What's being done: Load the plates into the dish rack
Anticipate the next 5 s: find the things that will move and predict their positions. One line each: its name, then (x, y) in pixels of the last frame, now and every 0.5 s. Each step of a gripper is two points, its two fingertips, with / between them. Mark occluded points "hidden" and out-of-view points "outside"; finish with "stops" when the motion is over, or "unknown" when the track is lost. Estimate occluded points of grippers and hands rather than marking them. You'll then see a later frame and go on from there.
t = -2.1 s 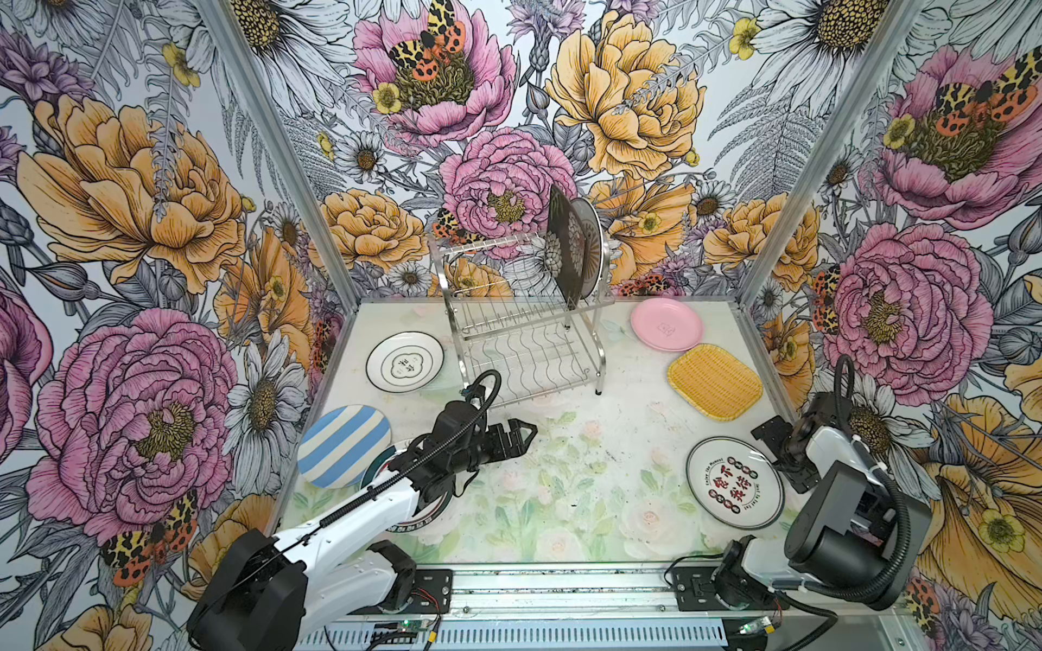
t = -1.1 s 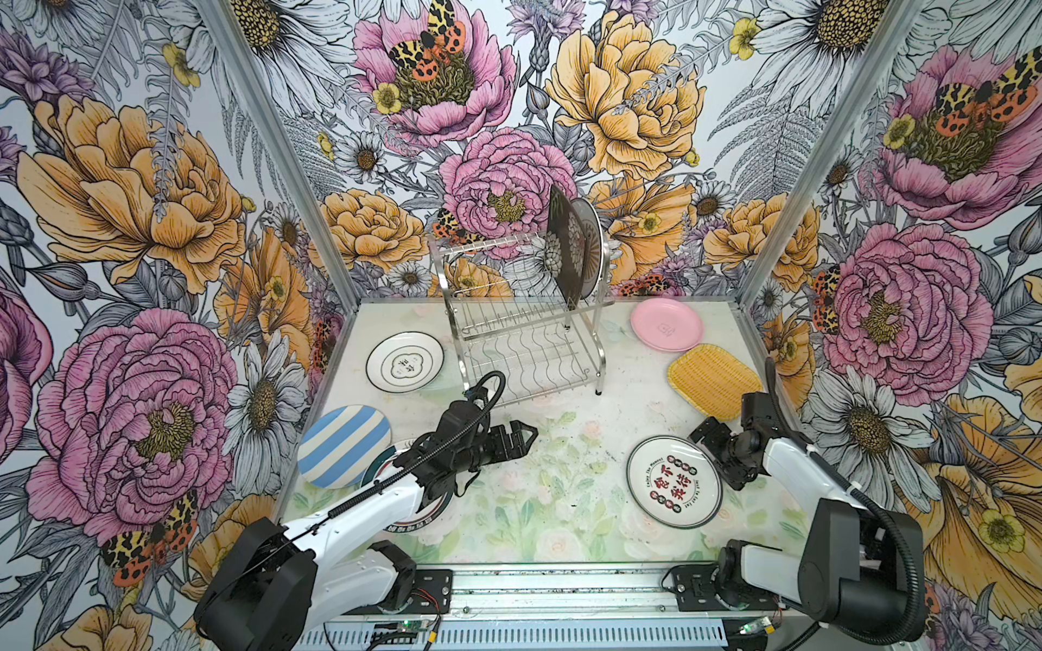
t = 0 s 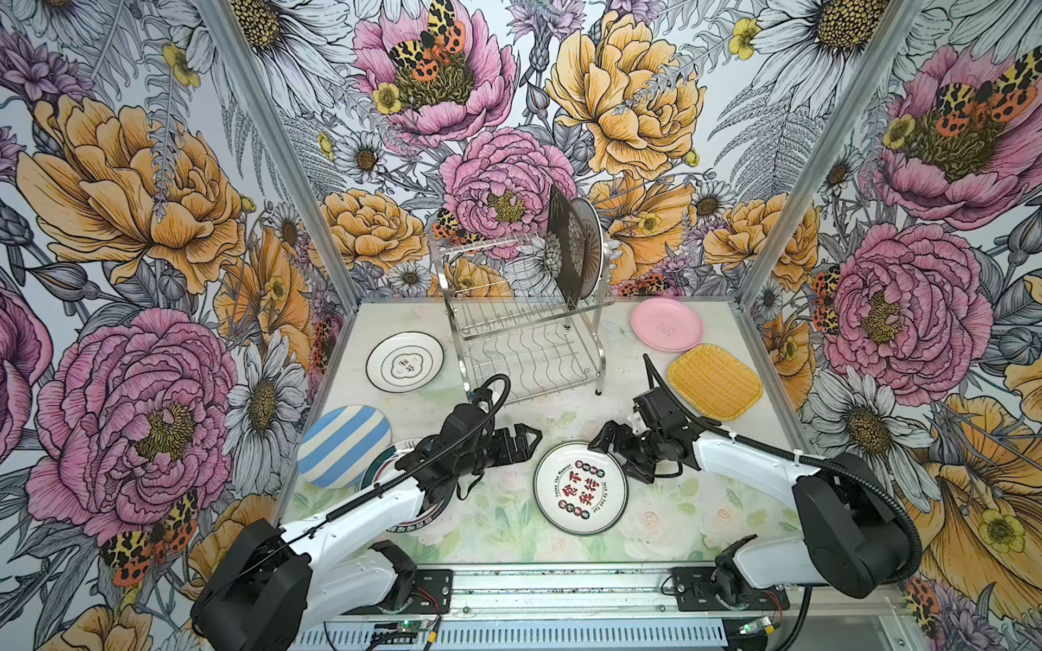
white plate with red characters: (580, 488) (580, 488) (580, 488) (574, 489) (569, 487) (567, 477) (565, 461) (562, 445) (568, 441) (571, 435) (587, 399)
left gripper: (542, 433)/(529, 457) (542, 433)/(531, 459) (542, 441)/(529, 465) (541, 451)/(526, 474) (539, 457)/(523, 478) (536, 456)/(521, 476) (534, 450)/(519, 469) (531, 445)/(518, 461) (537, 440)/(525, 453) (540, 436)/(527, 448) (527, 429)/(515, 449)
right gripper: (589, 446)/(620, 469) (609, 470)/(627, 482) (609, 480)/(624, 487) (606, 480)/(621, 486) (603, 477)/(617, 483) (601, 467)/(614, 475) (595, 452)/(608, 460) (590, 437)/(603, 445) (584, 429)/(596, 437) (584, 423)/(595, 431) (602, 388)/(611, 398)

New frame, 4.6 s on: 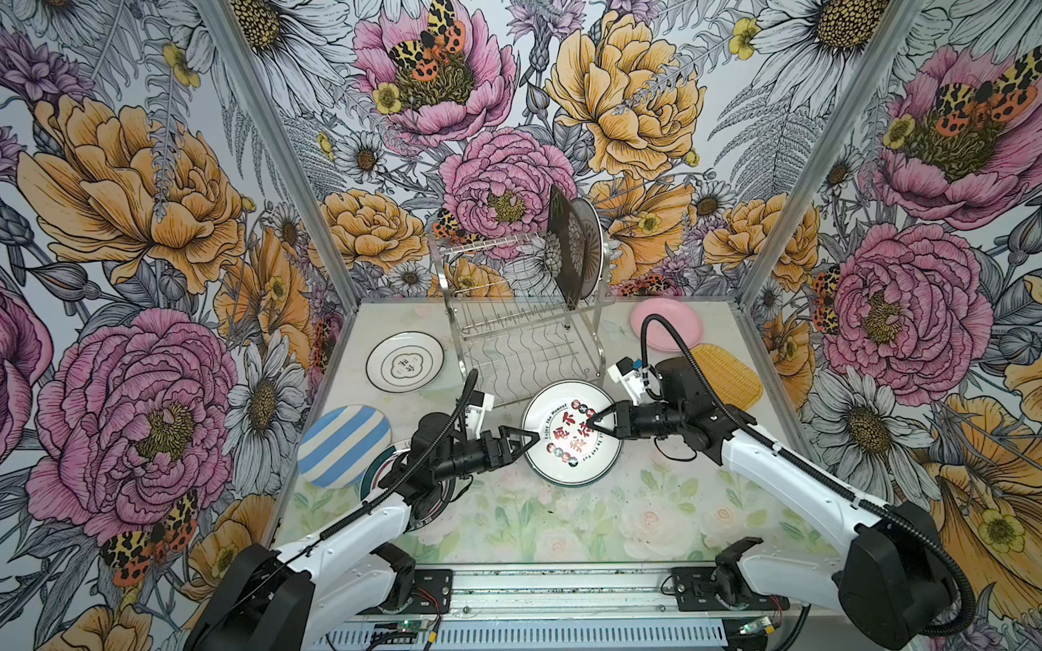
white plate with red characters: (571, 433) (592, 386) (592, 336) (559, 275) (544, 258) (544, 257) (546, 256) (548, 255) (552, 254) (557, 254) (560, 254)
left gripper: (541, 435)/(527, 448) (522, 426)/(510, 450) (513, 423)/(503, 451) (515, 424)/(506, 452) (515, 423)/(505, 452) (515, 424)/(505, 452) (515, 424)/(505, 452) stops
right gripper: (584, 422)/(596, 430) (609, 376)/(617, 387) (609, 328)/(617, 339) (567, 282)/(572, 295) (545, 272)/(551, 280) (543, 271)/(550, 277) (544, 270)/(551, 276) (546, 269)/(552, 275) (547, 268)/(555, 274) (547, 265)/(563, 270) (551, 268)/(570, 273)

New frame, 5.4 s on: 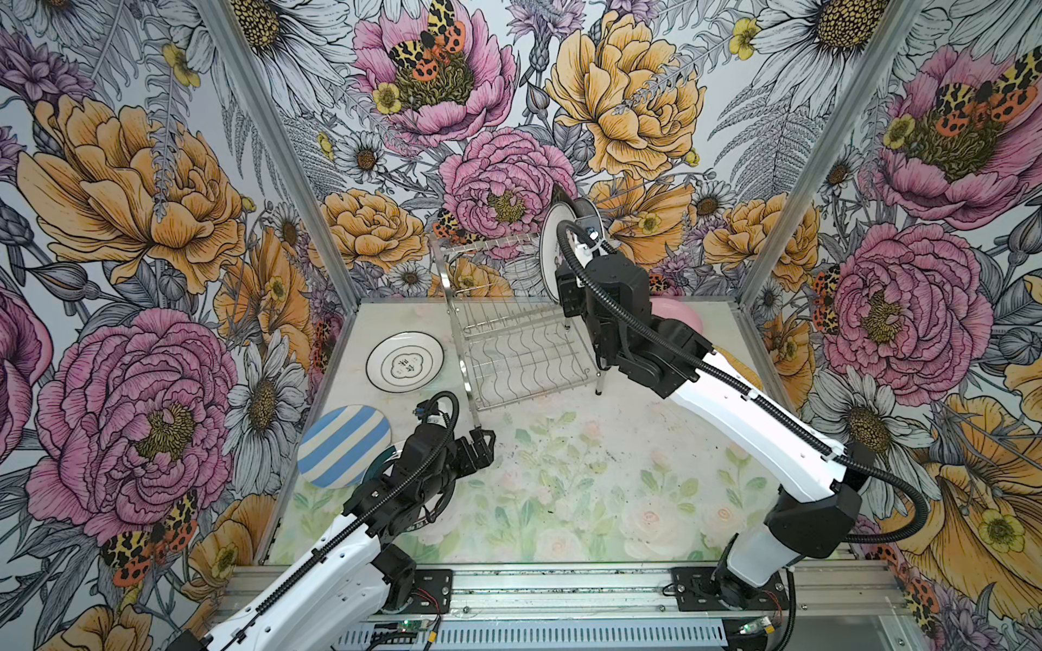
white plate with green and red rim: (409, 485) (409, 485) (409, 485) (409, 485) (409, 485) (409, 485) (410, 485) (422, 481) (438, 479) (443, 478) (468, 480)
left gripper: (495, 433)/(492, 461) (458, 433)/(467, 459) (421, 436)/(431, 458) (397, 445)/(389, 469) (392, 446)/(378, 471) (394, 445)/(379, 470) (397, 444)/(382, 468) (411, 442)/(393, 465) (428, 440)/(406, 463) (437, 439)/(413, 461) (463, 445)/(438, 464)
right gripper: (558, 277)/(578, 283) (573, 322)/(578, 352) (589, 363)/(594, 394) (597, 371)/(601, 402) (601, 372)/(606, 405) (606, 372)/(610, 404) (609, 371)/(612, 402) stops

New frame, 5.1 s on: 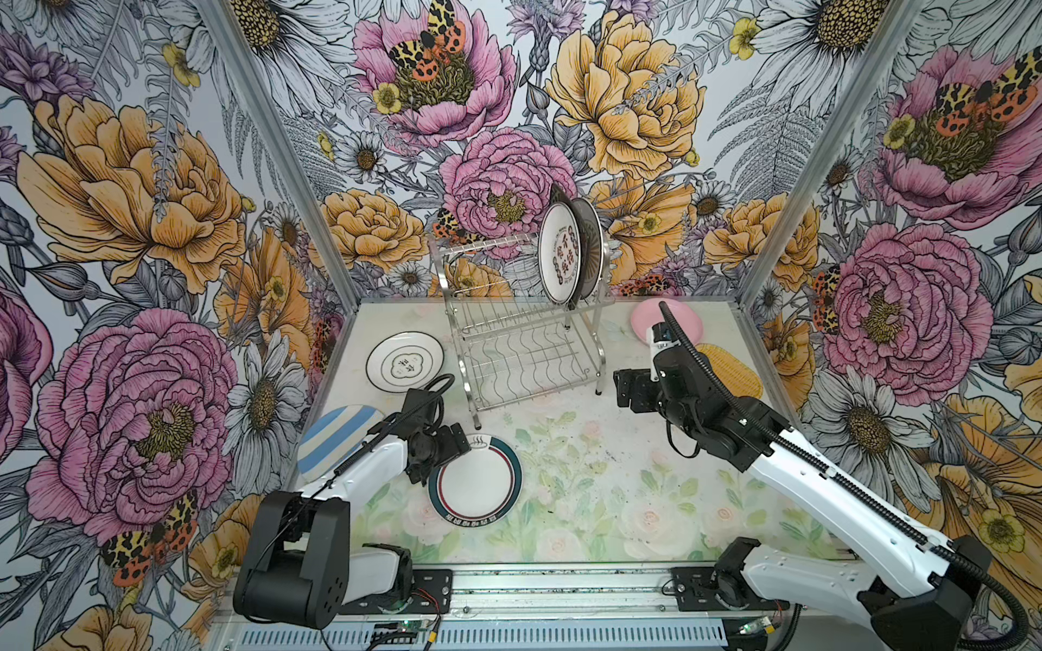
white plate with green and red rim: (474, 480) (494, 482) (515, 484) (523, 485) (525, 483) (528, 479) (535, 469) (547, 449) (555, 442) stops
left gripper: (469, 446)/(445, 465) (478, 459)/(457, 477) (487, 473)/(470, 489) (492, 478)/(477, 493) (493, 478)/(480, 493) (492, 477)/(482, 492) (497, 469)/(486, 484) (508, 448)/(495, 465) (515, 440)/(500, 458) (518, 434)/(502, 454) (521, 428)/(503, 449)
right gripper: (614, 373)/(619, 405) (613, 376)/(619, 408) (612, 379)/(619, 411) (612, 382)/(619, 413) (612, 385)/(619, 416) (611, 390)/(619, 419) (591, 411)/(605, 432) (571, 429)/(587, 440) stops

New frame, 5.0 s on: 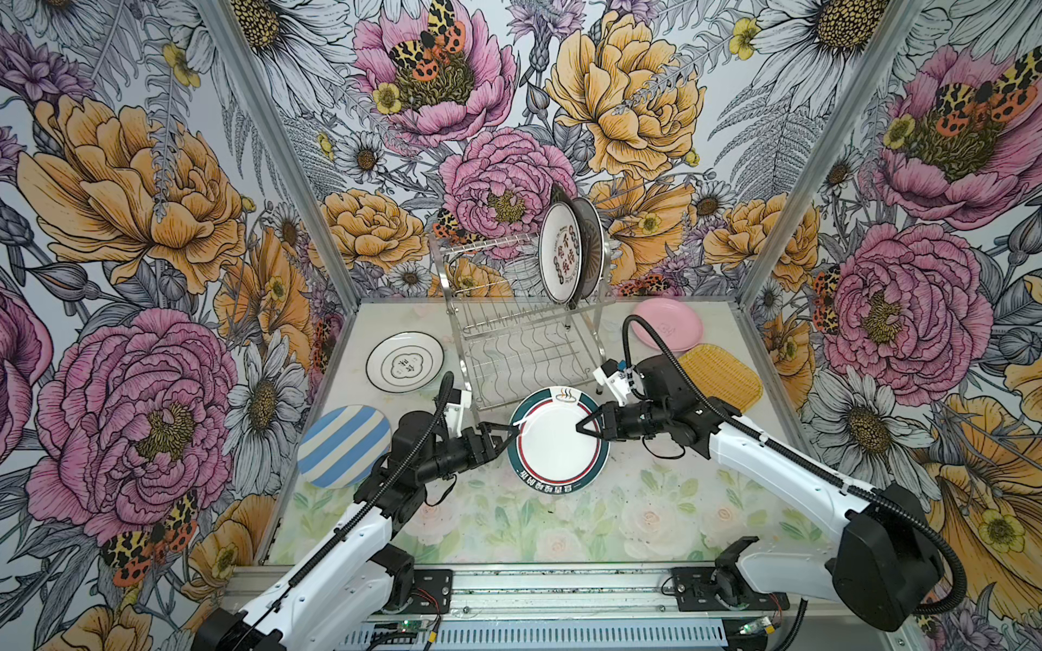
white plate with green and red rim: (558, 439) (572, 391) (570, 319) (565, 261) (550, 255) (538, 252) (535, 253) (534, 257) (537, 257) (541, 257) (547, 256)
right gripper: (575, 425)/(584, 433) (591, 380)/(598, 389) (591, 311)/(597, 322) (585, 256)/(590, 269) (554, 259)/(561, 269) (536, 261)/(543, 269) (532, 266)/(538, 274) (530, 272)/(536, 279) (532, 272)/(538, 279) (534, 269)/(544, 275) (537, 267)/(555, 273)

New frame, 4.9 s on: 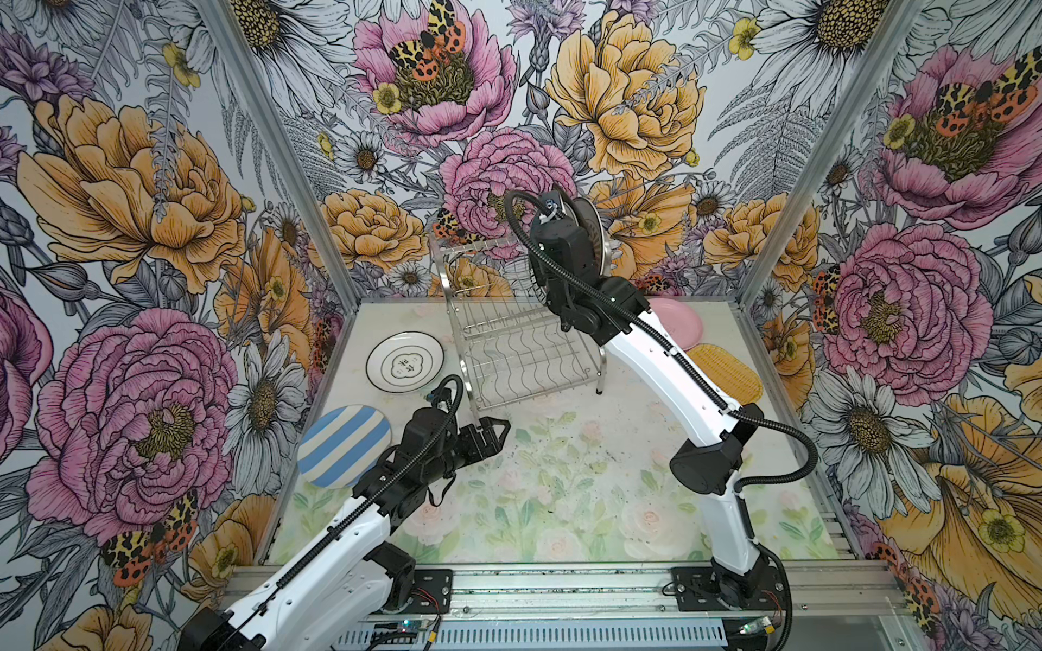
yellow woven square plate: (715, 381) (715, 381) (715, 381) (715, 381) (715, 381) (715, 381) (715, 381) (715, 381) (692, 399) (655, 429) (619, 461)
right gripper: (536, 265)/(554, 270) (542, 275)/(562, 283) (604, 320)/(611, 346) (657, 334)/(653, 363) (690, 323)/(680, 348) (713, 311)/(702, 332) (719, 316)/(706, 336) (718, 319)/(705, 339) (700, 335)/(687, 355) (662, 364)/(649, 385) (623, 393)/(612, 415)

